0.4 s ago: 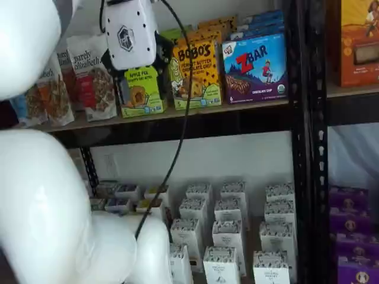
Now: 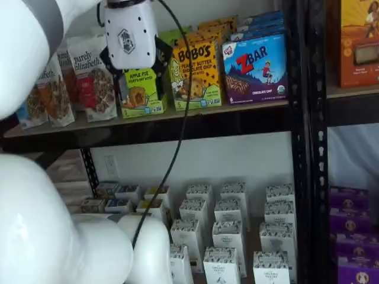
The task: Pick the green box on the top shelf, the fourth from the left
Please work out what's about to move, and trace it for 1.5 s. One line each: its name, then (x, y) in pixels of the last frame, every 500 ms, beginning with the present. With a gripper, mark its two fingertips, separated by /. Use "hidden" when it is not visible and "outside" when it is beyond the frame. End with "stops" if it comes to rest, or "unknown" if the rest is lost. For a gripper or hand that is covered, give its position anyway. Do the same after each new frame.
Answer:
white gripper with black fingers: (121, 104)/(160, 99) (123, 101)/(162, 95) (122, 88)/(157, 83) (121, 74)/(153, 71)

